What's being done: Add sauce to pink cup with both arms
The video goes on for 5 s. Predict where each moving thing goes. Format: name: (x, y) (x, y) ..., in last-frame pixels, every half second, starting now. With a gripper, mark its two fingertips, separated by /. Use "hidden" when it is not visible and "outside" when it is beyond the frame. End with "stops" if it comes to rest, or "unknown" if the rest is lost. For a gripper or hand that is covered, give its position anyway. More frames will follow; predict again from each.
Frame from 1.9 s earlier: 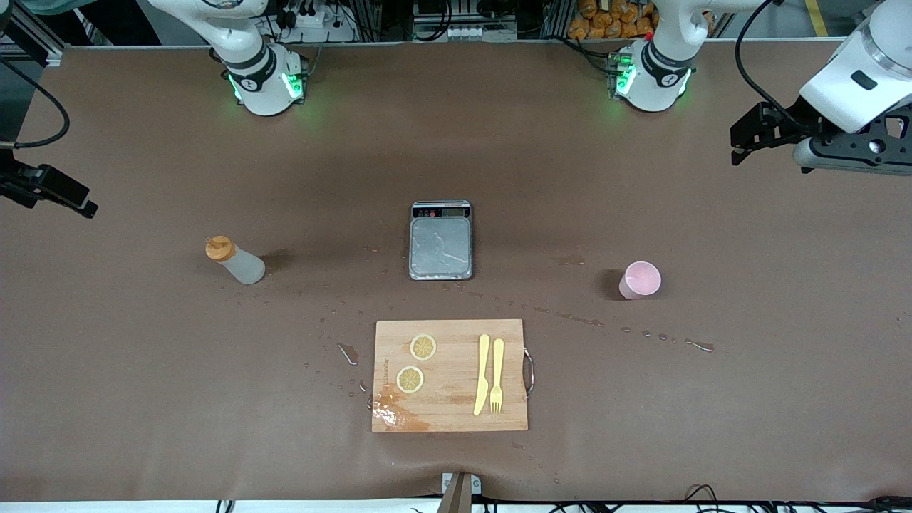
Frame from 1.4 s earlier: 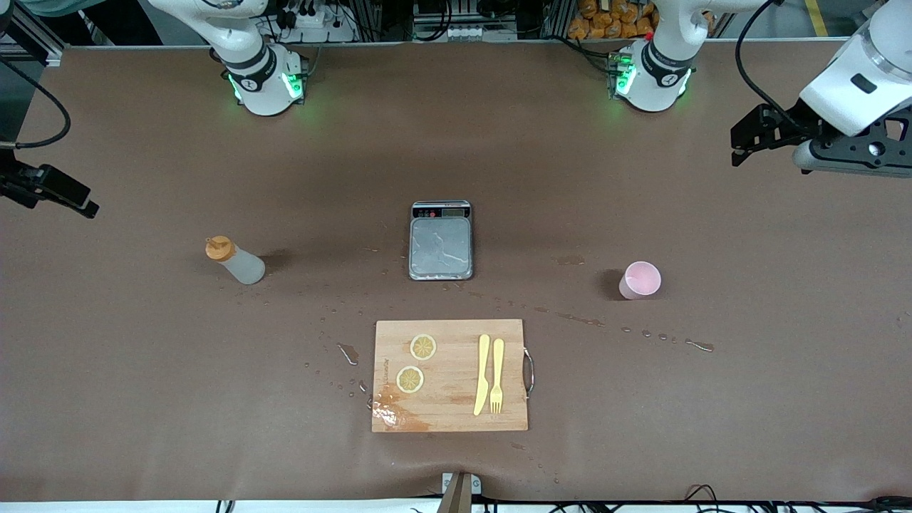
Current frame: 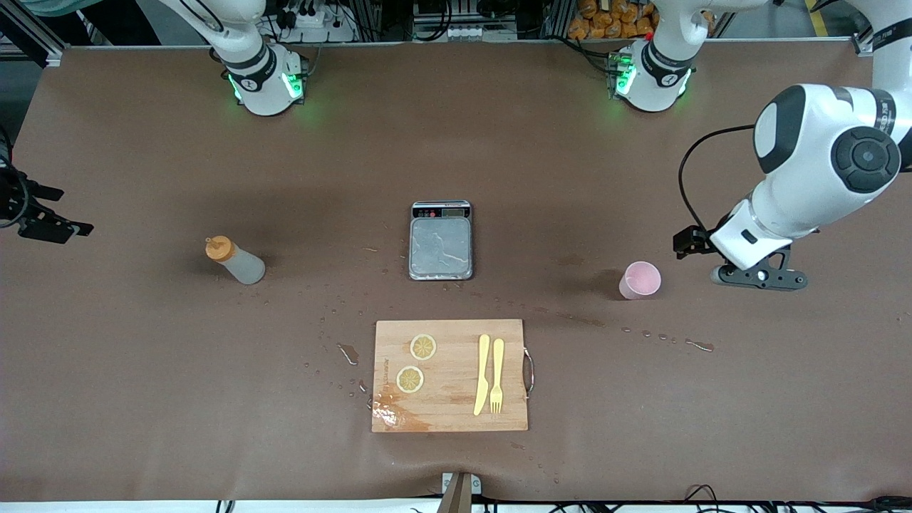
pink cup: (640, 281) (640, 281) (640, 281) (640, 281) (640, 281) (640, 281) (641, 281) (646, 283) (643, 280) (603, 261) (544, 244)
robot's left gripper: (680, 255)/(728, 260) (669, 267)/(715, 272) (661, 276)/(705, 283) (656, 277)/(697, 290) (647, 278)/(685, 293) (641, 277)/(673, 291) (651, 283)/(657, 285) (659, 292)/(661, 292) (666, 285)/(667, 286) (619, 267)/(621, 267) (558, 245)/(560, 245)
robot's right gripper: (62, 197)/(90, 229) (101, 204)/(119, 239) (134, 215)/(140, 251) (169, 226)/(171, 263) (190, 238)/(188, 275) (209, 249)/(207, 285) (226, 251)/(225, 287) (237, 250)/(238, 284) (245, 251)/(247, 284) (247, 259)/(248, 278) (240, 266)/(241, 284)

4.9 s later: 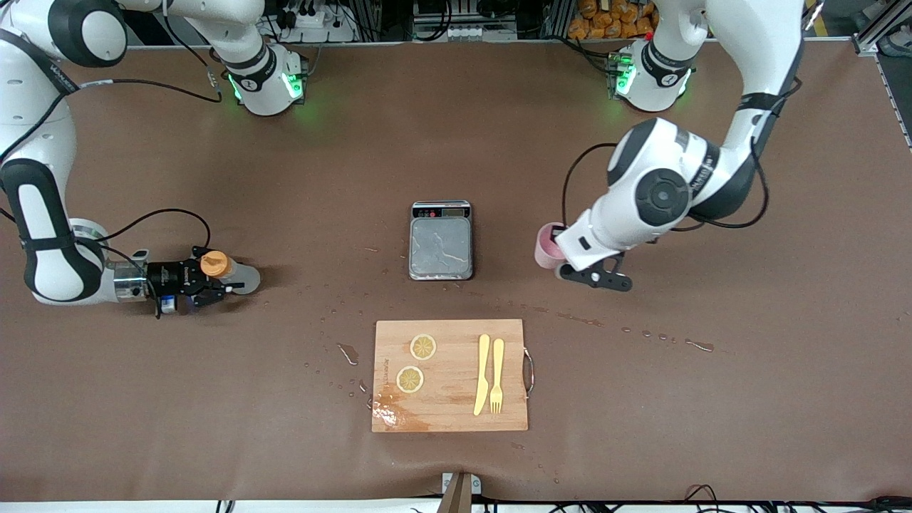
pink cup: (553, 245) (493, 235) hidden hidden (435, 239) stops
sauce bottle with orange cap: (231, 272) (217, 272) (217, 272) (223, 271) (229, 270) (244, 268) (263, 265) (296, 252) (329, 240) (358, 232) (363, 233)
robot's left gripper: (567, 248)/(568, 248) (508, 234)/(509, 234) (457, 235)/(459, 235) (447, 238)/(449, 239) (443, 239)/(456, 241) (426, 238)/(465, 244) (461, 232)/(508, 237) (531, 251)/(581, 250) (634, 249)/(687, 249) (719, 220)/(777, 226) (734, 182)/(795, 190)
robot's right gripper: (242, 265)/(243, 283) (225, 265)/(228, 285) (224, 264)/(227, 284) (226, 264)/(229, 285) (233, 262)/(236, 283) (239, 261)/(242, 282) (259, 257)/(262, 278) (282, 244)/(284, 264) (305, 229)/(305, 250) (332, 219)/(330, 239) (336, 223)/(333, 242)

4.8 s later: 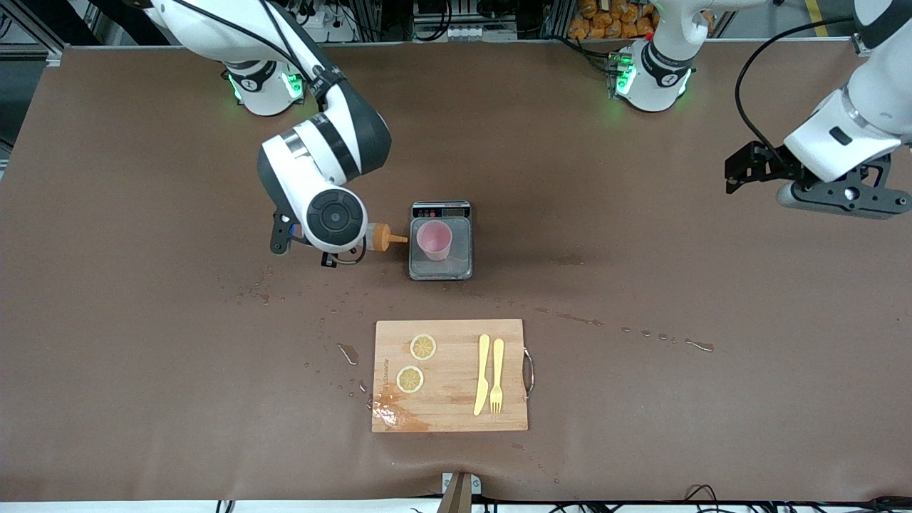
sauce bottle with orange cap: (361, 235) (366, 231) (366, 229) (365, 228) (365, 227) (369, 228) (372, 229) (368, 235) (342, 245) (279, 256) (224, 260)
robot's left gripper: (730, 190)/(789, 199) (740, 177)/(802, 183) (737, 175)/(800, 180) (740, 176)/(802, 181) (737, 177)/(797, 182) (737, 177)/(797, 183) (737, 179)/(797, 184) (733, 180)/(793, 186) (731, 179)/(791, 186) stops
robot's right gripper: (334, 222)/(331, 241) (344, 218)/(341, 236) (338, 215)/(335, 234) (342, 214)/(340, 233) (342, 215)/(340, 234) (348, 217)/(346, 235) (350, 218)/(347, 236) (346, 225)/(344, 244) (324, 234)/(324, 254) (284, 249)/(287, 270) (215, 248)/(221, 268)

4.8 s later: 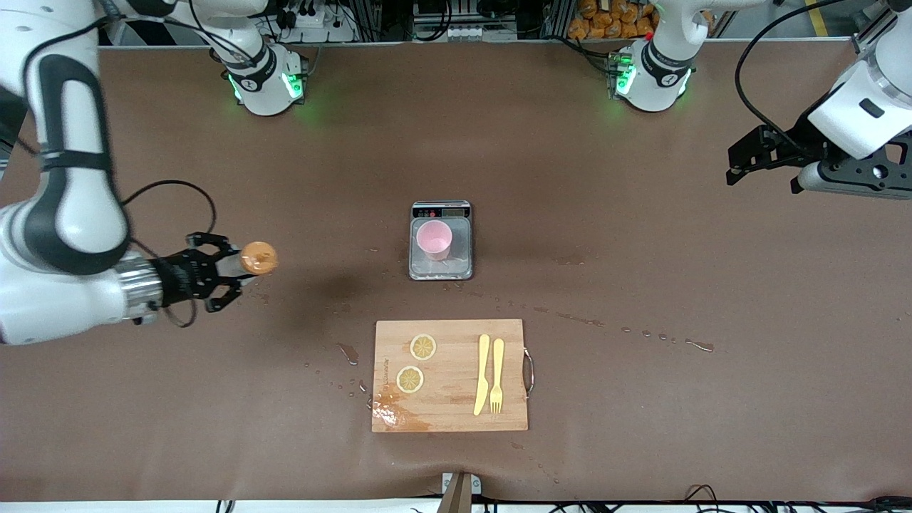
sauce bottle with orange cap: (245, 262) (200, 258) (184, 257) (189, 257) stops
robot's left gripper: (730, 181)/(789, 188) (726, 189)/(784, 196) (710, 189)/(768, 198) (712, 190)/(770, 198) (724, 193)/(783, 199) stops
robot's right gripper: (248, 251)/(254, 272) (199, 248)/(205, 267) (192, 246)/(197, 263) (199, 248)/(203, 264) (202, 248)/(207, 269) (173, 249)/(179, 282) (126, 244)/(139, 277) (118, 233)/(146, 263) (122, 226)/(159, 252) (111, 244)/(158, 256) (86, 218)/(134, 221)

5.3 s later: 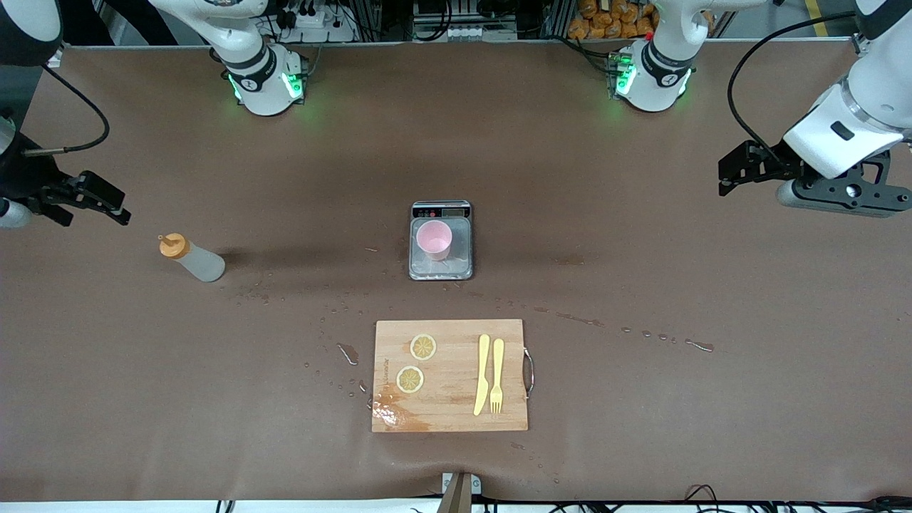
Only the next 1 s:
robot's right gripper: (72, 222)/(126, 221) (52, 231)/(112, 227) (48, 237)/(108, 232)

